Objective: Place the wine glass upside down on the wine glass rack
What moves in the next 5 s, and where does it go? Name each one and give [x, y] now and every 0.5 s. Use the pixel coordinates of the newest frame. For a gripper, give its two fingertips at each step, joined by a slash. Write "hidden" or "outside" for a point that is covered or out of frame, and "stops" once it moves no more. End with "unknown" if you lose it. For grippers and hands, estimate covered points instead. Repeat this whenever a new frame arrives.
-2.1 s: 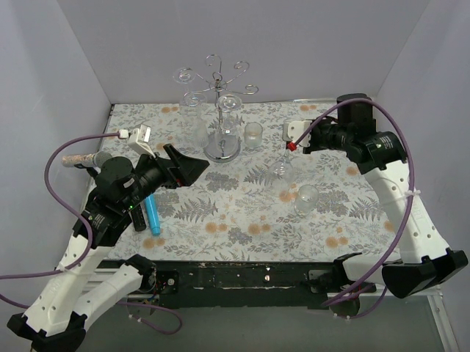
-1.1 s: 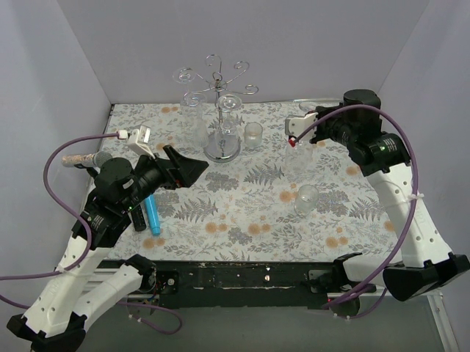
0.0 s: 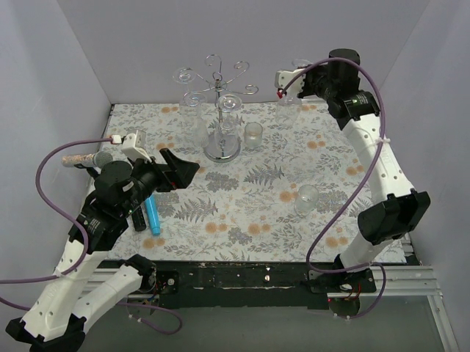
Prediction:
clear wine glass: [292, 98] [271, 93] [254, 95] [247, 96] [248, 94] [255, 86] [253, 81] [250, 76] [244, 75] [238, 74] [235, 75]
robot's left gripper: [175, 166]/[198, 164] [174, 166]/[198, 163] [173, 166]/[197, 163] [171, 167]/[195, 164] [169, 168]/[193, 165] [168, 168]/[193, 165] [168, 168]/[193, 164] [169, 168]/[193, 164] [167, 167]/[192, 163] stops
robot's right gripper: [307, 68]/[307, 68] [285, 65]/[285, 65] [265, 72]/[265, 72] [259, 73]/[259, 73] [262, 69]/[262, 69] [272, 57]/[272, 57] [268, 57]/[268, 57] [266, 47]/[266, 47] [259, 47]/[259, 47] [249, 47]/[249, 47] [242, 54]/[242, 54]

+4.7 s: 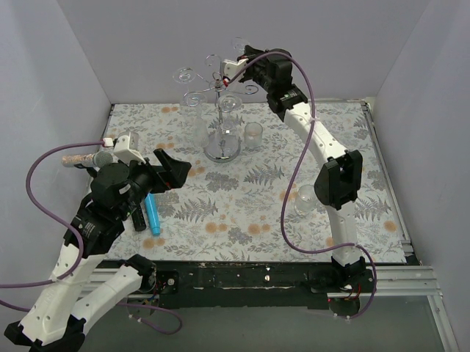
clear wine glass: [235, 74] [236, 75] [236, 76] [236, 77] [236, 78] [234, 82] [234, 86] [235, 89] [236, 88] [238, 82] [240, 80]
robot's right gripper: [246, 49]/[246, 49] [243, 57]/[243, 57] [246, 51]/[246, 51] [246, 51]/[246, 51] [244, 52]/[244, 52] [240, 57]/[240, 57] [238, 60]/[238, 60] [238, 64]/[238, 64] [241, 64]/[241, 64] [245, 55]/[245, 55] [247, 54]/[247, 54]

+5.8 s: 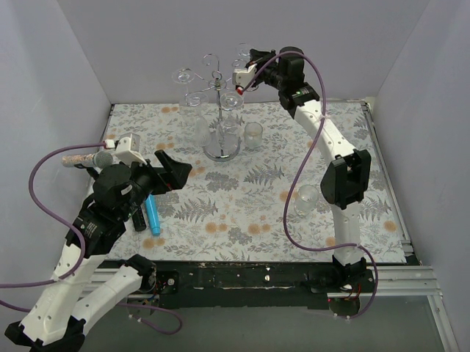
robot's right gripper: [251, 53]/[251, 53] [249, 49]/[249, 49] [243, 52]/[243, 52] [241, 55]/[241, 53] [238, 57]/[239, 52] [238, 58]/[239, 51] [239, 59]/[239, 48] stops

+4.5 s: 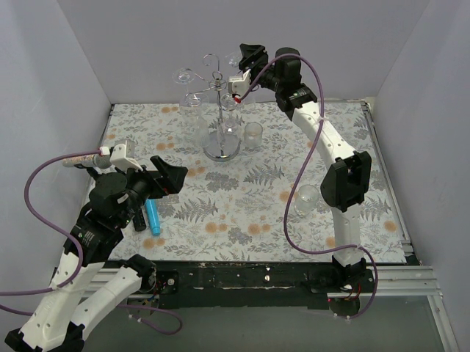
robot's left gripper: [161, 172]/[186, 167] [161, 172]/[186, 168] [161, 172]/[186, 168] [160, 172]/[185, 167] [160, 172]/[185, 167] [159, 172]/[184, 167] [159, 175]/[182, 170] [165, 176]/[185, 172] [169, 181]/[186, 178] [173, 185]/[189, 182] [176, 187]/[194, 184]
robot's right gripper: [241, 61]/[241, 47] [241, 61]/[240, 47] [241, 63]/[239, 48] [241, 63]/[238, 47] [241, 64]/[238, 48] [246, 59]/[245, 42] [265, 60]/[269, 39] [291, 94]/[305, 71] [310, 128]/[330, 107] [314, 146]/[333, 128] [314, 157]/[330, 139]

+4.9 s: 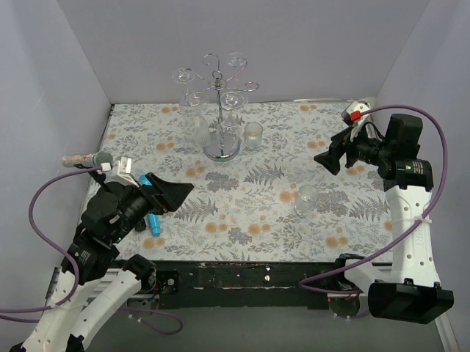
robot's left gripper: [175, 186]/[193, 184] [179, 187]/[198, 184] [183, 188]/[202, 185] [186, 186]/[205, 183] [188, 187]/[207, 183] [188, 189]/[206, 185] [189, 191]/[207, 186] stops
robot's right gripper: [314, 156]/[331, 138] [314, 158]/[330, 141] [312, 161]/[325, 144] [300, 164]/[309, 146] [285, 173]/[292, 154] [277, 177]/[283, 159] [271, 180]/[277, 163] [271, 180]/[278, 164] [273, 179]/[281, 163] [276, 164]/[288, 153] [266, 132]/[275, 130]

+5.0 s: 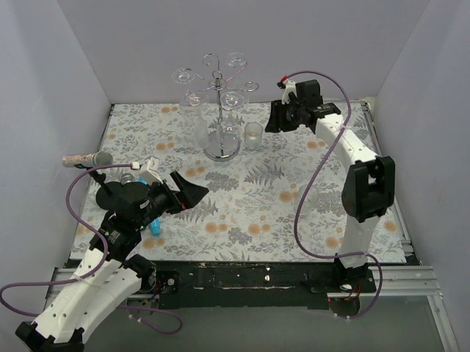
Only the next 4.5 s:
clear glass tumbler: [253, 136] [253, 136] [257, 141] [261, 146] [261, 157] [261, 169] [260, 177] [256, 177] [255, 179] [252, 180]
robot's left gripper: [190, 194]/[207, 188] [189, 195]/[207, 188] [188, 195]/[206, 188] [185, 196]/[203, 189] [187, 195]/[204, 189] [195, 201]/[210, 194] [203, 210]/[215, 201] [208, 213]/[219, 204] [213, 212]/[222, 202] [219, 211]/[228, 200]
robot's right gripper: [266, 130]/[274, 129] [258, 127]/[266, 126] [261, 127]/[264, 126] [265, 130]/[265, 130] [271, 145]/[271, 145] [269, 163]/[269, 163] [267, 165]/[267, 165] [265, 164]/[265, 164] [264, 165]/[264, 165] [261, 166]/[261, 166]

